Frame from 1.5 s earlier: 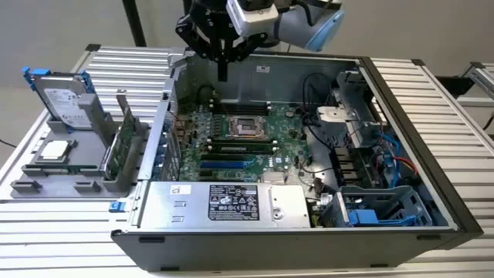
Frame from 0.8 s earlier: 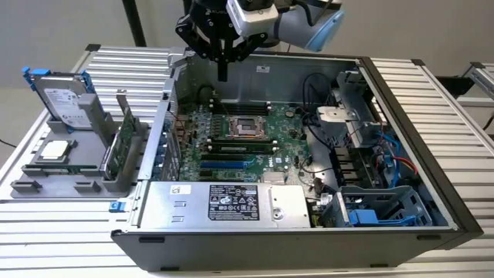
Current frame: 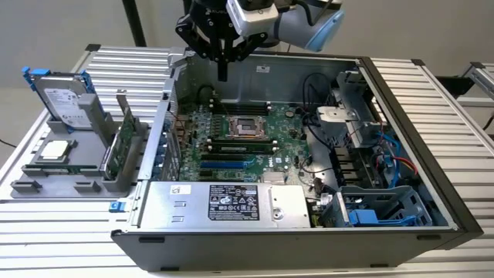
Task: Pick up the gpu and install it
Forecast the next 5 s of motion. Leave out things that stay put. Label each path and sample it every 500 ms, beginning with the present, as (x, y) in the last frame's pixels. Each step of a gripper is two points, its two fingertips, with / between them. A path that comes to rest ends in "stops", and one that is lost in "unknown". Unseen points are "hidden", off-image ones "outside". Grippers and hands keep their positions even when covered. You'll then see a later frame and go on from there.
gripper: (223, 79)/(223, 79) (223, 79)/(223, 79) (222, 78)/(222, 78) (219, 78)/(219, 78) (214, 78)/(214, 78) (209, 78)/(209, 78) (204, 78)/(204, 78) (199, 78)/(199, 78) (193, 78)/(193, 78) (187, 78)/(187, 78) (182, 77)/(182, 77)

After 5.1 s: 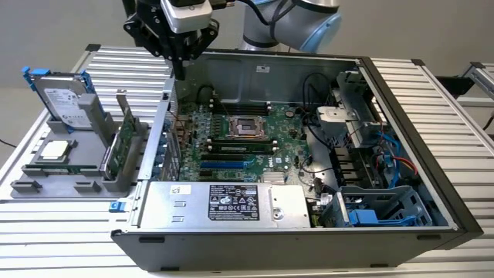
gripper: (181, 77)/(181, 77) (175, 77)/(175, 77) (170, 77)/(170, 77) (164, 77)/(164, 77) (159, 77)/(159, 77) (153, 77)/(153, 77) (148, 77)/(148, 77) (142, 76)/(142, 76) (137, 76)/(137, 76) (132, 76)/(132, 76) (127, 76)/(127, 76)

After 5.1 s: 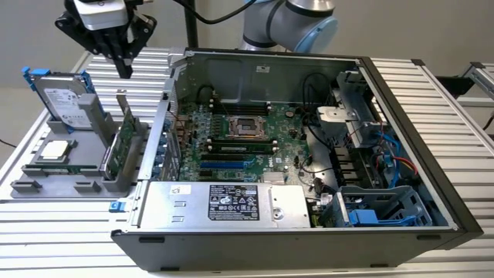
gripper: (126, 76)/(126, 76) (121, 76)/(121, 76) (116, 76)/(116, 76) (111, 76)/(111, 76) (108, 76)/(108, 76) (104, 75)/(104, 75) (101, 75)/(101, 75) (99, 75)/(99, 75) (96, 75)/(96, 75) (93, 75)/(93, 75) (90, 75)/(90, 75)

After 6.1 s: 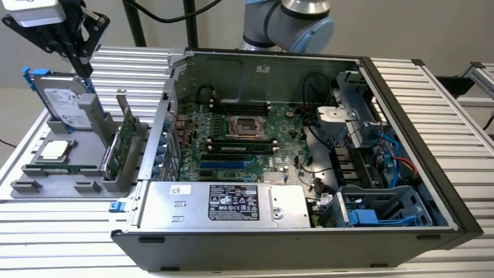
gripper: (85, 75)/(85, 75) (82, 75)/(82, 75) (82, 75)/(82, 75) (82, 75)/(82, 75) (82, 75)/(82, 75) (106, 69)/(49, 66) stops

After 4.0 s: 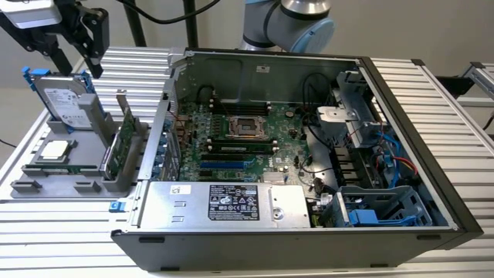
gripper: (107, 71)/(50, 67) (107, 71)/(51, 68) (107, 72)/(51, 69) (108, 73)/(51, 70) (108, 74)/(52, 71) (108, 75)/(52, 72) (109, 76)/(53, 73) (109, 77)/(53, 74) stops

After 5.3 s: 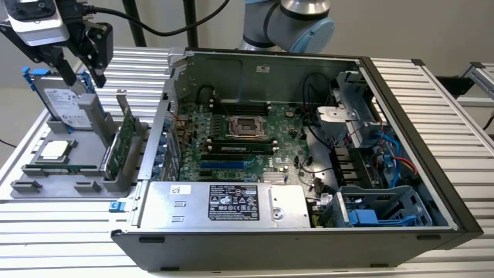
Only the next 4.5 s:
gripper: (110, 81)/(55, 77) (110, 81)/(56, 78) (111, 82)/(56, 79) (111, 83)/(57, 80) (111, 84)/(57, 81) (112, 86)/(58, 82) (112, 87)/(59, 83) stops

